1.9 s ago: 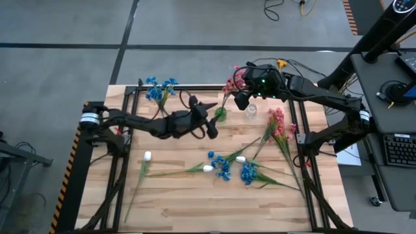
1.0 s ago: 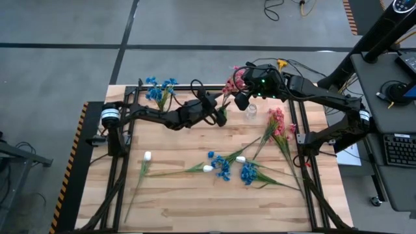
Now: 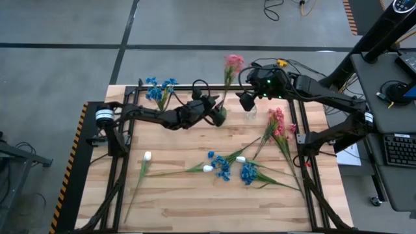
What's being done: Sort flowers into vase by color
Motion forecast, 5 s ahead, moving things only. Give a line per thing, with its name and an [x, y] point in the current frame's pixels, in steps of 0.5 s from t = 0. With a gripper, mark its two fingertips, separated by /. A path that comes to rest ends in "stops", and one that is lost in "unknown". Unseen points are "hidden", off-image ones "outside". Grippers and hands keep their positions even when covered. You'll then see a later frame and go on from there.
white tulip: [256, 164] [256, 164] [256, 164] [256, 164] [256, 164] [256, 164] [256, 164] [257, 163] [258, 153] [249, 142] [243, 135]
robot's left gripper: [219, 97]/[223, 100] [214, 112]/[217, 116] [197, 145]/[198, 150] [187, 164]/[187, 170] [175, 151]/[176, 156] [175, 150]/[176, 156] [176, 148]/[177, 154] stops
robot's right gripper: [236, 93]/[245, 82] [244, 104]/[253, 93] [255, 137]/[261, 124] [269, 164]/[273, 152] [272, 172]/[276, 159] [272, 173]/[275, 161] [271, 172]/[275, 161] [271, 168]/[271, 168] [275, 161]/[275, 161] [262, 150]/[262, 150] [247, 141]/[247, 141]

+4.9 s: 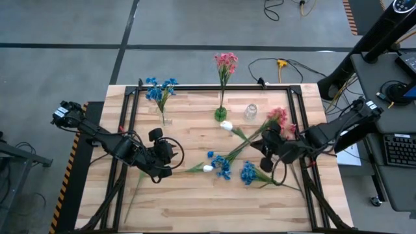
white tulip: [243, 137] [242, 126] [257, 96] [268, 72] [266, 72] [264, 73] [261, 74] [261, 74] stops
robot's right gripper: [250, 144]/[250, 144] [238, 125]/[238, 125] [252, 94]/[252, 94] [259, 80]/[259, 80] [259, 80]/[260, 80] [257, 81]/[257, 81] stops

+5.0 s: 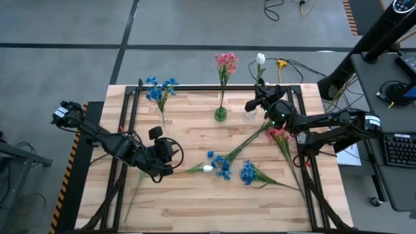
white tulip: [190, 170] [190, 170] [190, 170] [190, 170] [190, 170] [190, 170] [190, 170] [190, 170] [191, 169] [194, 166] [205, 155]
robot's left gripper: [177, 144]/[178, 150] [177, 144]/[178, 150] [177, 144]/[178, 150] [178, 146]/[179, 151] [179, 151]/[181, 156] [176, 168]/[178, 172] [177, 169]/[178, 174] [176, 170]/[177, 177] [177, 173]/[177, 173] [182, 169]/[182, 169] [199, 157]/[199, 157]
robot's right gripper: [255, 83]/[255, 83] [252, 85]/[255, 83] [250, 86]/[257, 83] [253, 90]/[260, 86] [252, 99]/[258, 94] [250, 111]/[256, 105] [249, 138]/[251, 131] [249, 139]/[251, 132] [249, 139]/[251, 132] [246, 141]/[248, 134] [233, 143]/[234, 135]

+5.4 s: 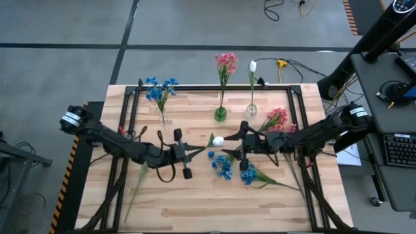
white tulip: [208, 146] [216, 145] [217, 144] [222, 136] [233, 120] [247, 102] [261, 83] [263, 80] [263, 80] [262, 81] [262, 85]
robot's left gripper: [205, 148]/[205, 148] [212, 148]/[212, 148] [212, 147]/[212, 147] [210, 143]/[212, 151] [199, 137]/[202, 148] [193, 134]/[196, 145] [192, 131]/[195, 141] stops
robot's right gripper: [221, 149]/[221, 139] [211, 152]/[212, 139] [211, 147]/[211, 144] [213, 143]/[213, 143] [238, 111]/[238, 111] [257, 86]/[257, 86] [261, 81]/[261, 81] [259, 83]/[259, 83] [259, 83]/[259, 83] [258, 83]/[260, 82] [258, 85]/[264, 81]

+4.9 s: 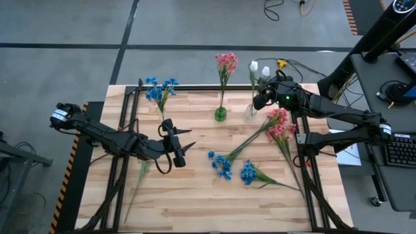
blue flower bunch: [228, 159] [228, 159] [228, 159] [228, 159] [228, 159] [227, 158] [225, 155] [221, 148] [220, 134] [216, 133] [211, 136]
robot's left gripper: [192, 131]/[195, 141] [193, 134]/[196, 145] [193, 139]/[195, 149] [190, 138]/[192, 148] [189, 138]/[192, 148] [189, 138]/[191, 148] [189, 135]/[191, 146] [189, 135]/[192, 146] [192, 145]/[193, 156] [202, 146]/[205, 156] [211, 147]/[213, 154]
robot's right gripper: [257, 85]/[262, 81] [260, 92]/[266, 88] [249, 129]/[250, 121] [242, 145]/[242, 138] [236, 155]/[235, 146] [236, 158]/[235, 151] [234, 155]/[234, 154] [231, 149]/[231, 149] [220, 137]/[220, 136] [213, 142]/[212, 141] [206, 145]/[206, 145]

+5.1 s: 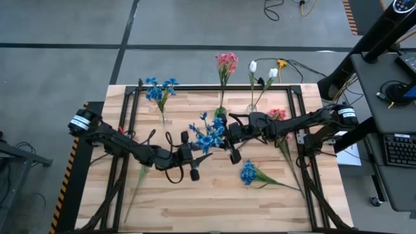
blue flower bunch: [210, 136] [203, 133] [192, 129] [164, 118] [150, 93] [149, 87] [149, 88] [150, 90] [151, 98] [153, 106] [153, 107]
robot's left gripper: [211, 147]/[212, 152] [210, 147]/[210, 148] [193, 133]/[193, 134] [173, 118]/[173, 118] [162, 100]/[162, 101] [158, 99]/[159, 99] [158, 100]/[158, 100] [157, 100]/[159, 101] [156, 100]/[161, 102] [155, 103]/[162, 107] [154, 106]/[161, 110]
robot's right gripper: [206, 145]/[206, 144] [208, 145]/[206, 140] [213, 137]/[212, 129] [206, 138]/[206, 130] stops

